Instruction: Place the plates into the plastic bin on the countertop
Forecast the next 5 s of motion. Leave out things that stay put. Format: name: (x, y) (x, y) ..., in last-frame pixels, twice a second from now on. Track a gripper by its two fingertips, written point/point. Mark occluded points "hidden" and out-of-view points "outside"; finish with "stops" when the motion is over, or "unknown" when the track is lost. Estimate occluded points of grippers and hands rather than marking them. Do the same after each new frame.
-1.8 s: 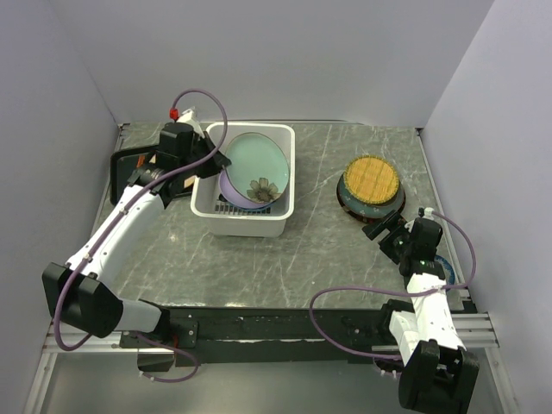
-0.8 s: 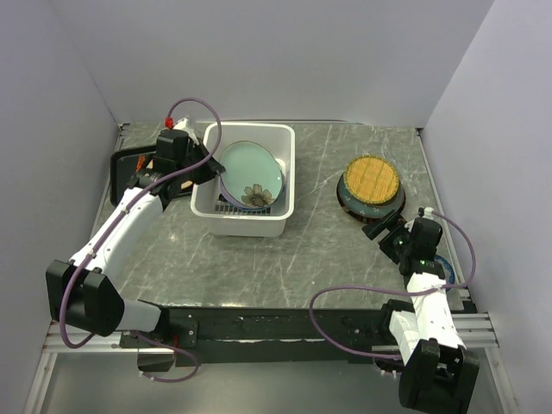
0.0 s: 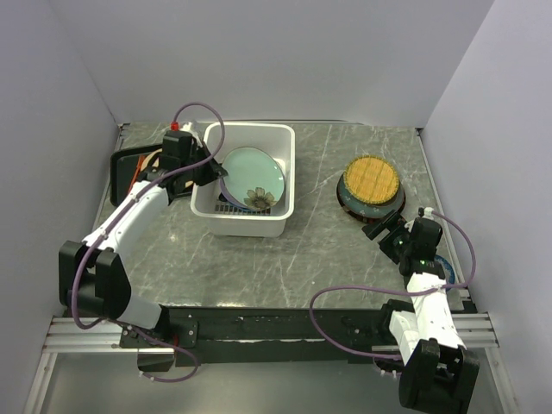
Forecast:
robot's left gripper: (226, 172)/(226, 172) (224, 174)/(225, 173) (223, 181)/(223, 180) (220, 181)/(235, 173) (203, 171)/(223, 159) (207, 162)/(227, 152) (243, 162)/(265, 158) (281, 163)/(303, 163) (314, 164)/(337, 165) (327, 167)/(349, 167) (331, 171)/(348, 170)
robot's right gripper: (365, 228)/(381, 244) (365, 228)/(381, 244) (365, 228)/(381, 244) (364, 228)/(381, 244) (364, 228)/(381, 244) (366, 223)/(383, 240) (368, 219)/(385, 235) (374, 202)/(390, 219) (386, 184)/(399, 204) (386, 187)/(394, 207) (386, 185)/(394, 205)

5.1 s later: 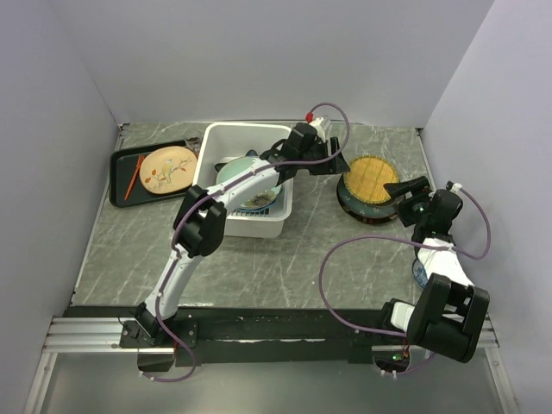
robot's left gripper: (333, 171)/(349, 170) (338, 186)/(352, 184) (343, 184)/(355, 181) (344, 183)/(355, 181) (343, 193)/(355, 192) (343, 193)/(354, 192) (347, 193)/(354, 192) (349, 191)/(352, 191) (347, 192)/(350, 192) (345, 186)/(347, 186) (346, 184)/(347, 184)

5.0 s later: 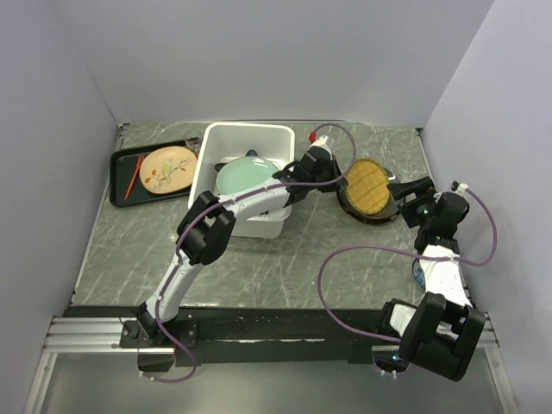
yellow woven plate: (367, 186) (362, 187) (358, 187) (353, 189) (363, 190) (367, 196) stops
robot's left gripper: (346, 184)/(347, 184) (345, 179)/(346, 179) (343, 173)/(344, 173) (342, 167)/(343, 166) (346, 173)/(347, 173) (343, 182)/(349, 180) (339, 188)/(352, 185) (340, 191)/(349, 188) (341, 189)/(350, 187) (342, 198)/(353, 196) (347, 196)/(349, 196)
robot's right gripper: (390, 185)/(399, 204) (390, 184)/(400, 203) (390, 184)/(400, 203) (390, 184)/(400, 202) (385, 189)/(394, 208) (379, 194)/(387, 212) stops

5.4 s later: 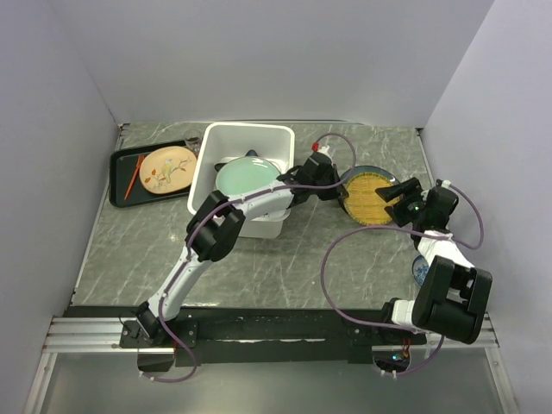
yellow woven plate: (370, 199) (365, 196) (362, 191) (358, 179) (352, 173) (343, 162) (328, 155) (295, 150) (268, 148) (258, 156) (251, 173)
robot's left gripper: (346, 195)/(347, 195) (343, 188)/(343, 188) (341, 180)/(341, 180) (338, 168)/(339, 168) (331, 164)/(331, 164) (322, 152)/(322, 152) (304, 146)/(304, 146) (272, 144)/(272, 144) (245, 144)/(245, 144) (234, 153)/(235, 153) (228, 168)/(229, 168)
robot's right gripper: (377, 190)/(386, 207) (378, 187)/(386, 204) (379, 184)/(389, 200) (380, 181)/(390, 197) (380, 181)/(390, 197) (377, 180)/(386, 196) (363, 179)/(373, 194) (354, 178)/(366, 193) (351, 178)/(363, 192) stops

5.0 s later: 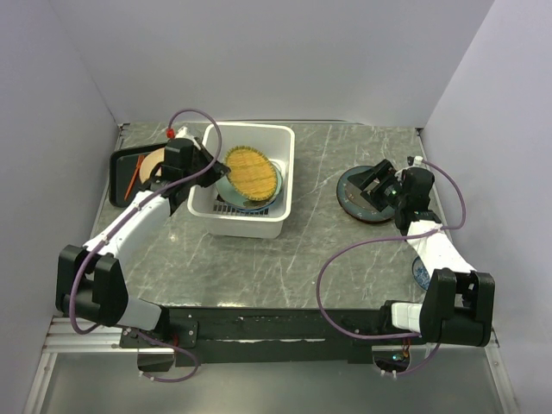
robot's left gripper: (228, 169)/(228, 169) (220, 179)/(231, 170) (209, 175)/(228, 161) (227, 152)/(248, 141) (278, 156)/(301, 151) (310, 164)/(334, 163) (327, 173)/(348, 173) (331, 181)/(349, 180) (330, 184)/(348, 184) (328, 185)/(345, 185) (325, 187)/(343, 187)
robot's right gripper: (349, 178)/(361, 192) (349, 178)/(361, 192) (349, 178)/(361, 192) (351, 179)/(364, 194) (360, 184)/(375, 200) (367, 182)/(383, 198) (377, 182)/(391, 200) (377, 196)/(391, 213) (377, 196)/(388, 210) (379, 203)/(382, 207) (380, 206)/(380, 206)

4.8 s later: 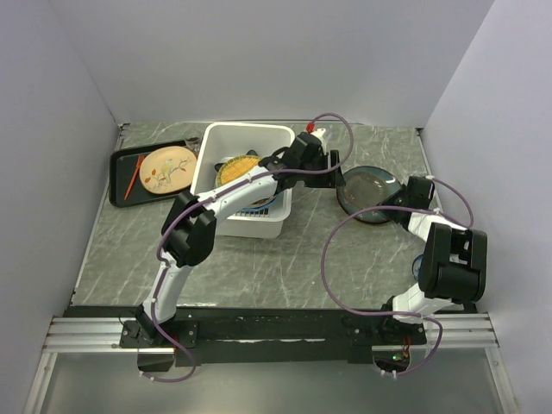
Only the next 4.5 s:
clear glass plate: (367, 191) (365, 187) (361, 182) (355, 177) (350, 172) (346, 171) (341, 170) (334, 161) (316, 153) (295, 147)
robot's left gripper: (327, 184)/(345, 184) (323, 188)/(340, 188) (324, 183)/(341, 183) (325, 182)/(342, 182) (327, 180)/(337, 180) (329, 177)/(329, 177) (325, 176)/(325, 176) (320, 166)/(320, 166) (298, 161)/(298, 161) (279, 156)/(280, 156)
robot's right gripper: (380, 206)/(380, 206) (380, 203)/(380, 203) (378, 196)/(378, 196) (370, 192)/(371, 192) (366, 185)/(366, 185) (356, 180)/(365, 189) (354, 176)/(368, 189) stops

